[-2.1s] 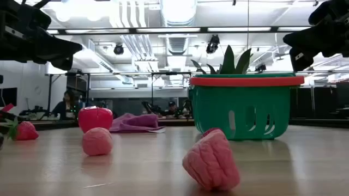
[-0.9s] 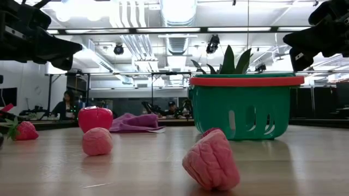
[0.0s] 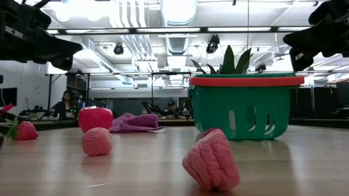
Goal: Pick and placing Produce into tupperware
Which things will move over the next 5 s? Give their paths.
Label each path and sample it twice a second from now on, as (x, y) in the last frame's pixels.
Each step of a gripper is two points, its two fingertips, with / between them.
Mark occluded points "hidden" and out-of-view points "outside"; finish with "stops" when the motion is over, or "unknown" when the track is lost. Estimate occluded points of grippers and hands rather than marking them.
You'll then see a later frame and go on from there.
robot's left gripper: (79, 49)/(79, 49) (79, 49)/(79, 49) (79, 49)/(79, 49) (79, 49)/(79, 49) (79, 49)/(79, 49) (79, 46)/(79, 46) (80, 40)/(80, 40) (83, 41)/(83, 41) (82, 32)/(82, 32) (82, 24)/(82, 24) (82, 24)/(82, 24)
robot's right gripper: (283, 40)/(283, 40) (283, 40)/(283, 40) (283, 40)/(283, 40) (283, 40)/(283, 40) (283, 40)/(283, 40) (282, 40)/(282, 40) (282, 20)/(282, 20) outside outside outside outside

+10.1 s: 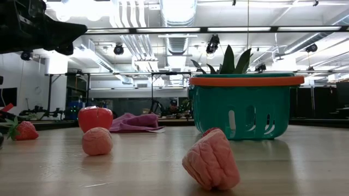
robot's right gripper: outside outside outside outside outside outside (329, 7)/(318, 26) outside outside outside outside

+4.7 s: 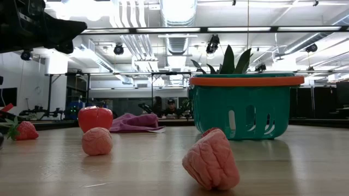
yellow lemon: hidden hidden hidden (215, 65) hidden hidden hidden hidden hidden hidden (239, 121)
robot's right gripper: outside outside/(231, 12) (207, 39)/(214, 48) (202, 71)/(211, 73) (205, 87)/(213, 85) (208, 94)/(217, 92) (210, 100)/(219, 98) (208, 99)/(217, 97) (206, 99)/(216, 97) (202, 97)/(215, 96) (202, 97)/(215, 96)

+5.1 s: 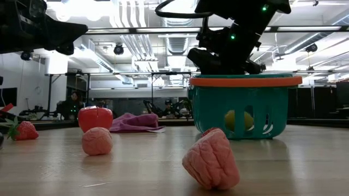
yellow lemon: (239, 121) (247, 122) (248, 122) (241, 122) (233, 122) (239, 122) (250, 122) (254, 122) (240, 122) (241, 122) (252, 122)
robot's right gripper: (202, 97)/(215, 96) (196, 80)/(208, 81) (213, 8)/(214, 23) outside outside outside outside outside outside outside outside

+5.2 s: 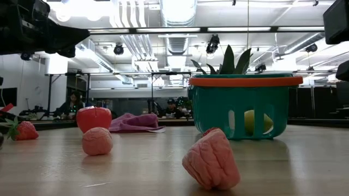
yellow lemon: (256, 122) (243, 122) (243, 122) (249, 122) (245, 122) (243, 122) (243, 122) (242, 122) (245, 122) stops
small pink produce piece: hidden hidden hidden hidden hidden hidden hidden hidden hidden (241, 20) (236, 34)
robot's right gripper: outside outside outside outside outside outside outside outside (249, 3)/(246, 7) (240, 25)/(238, 26) (235, 49)/(233, 49)

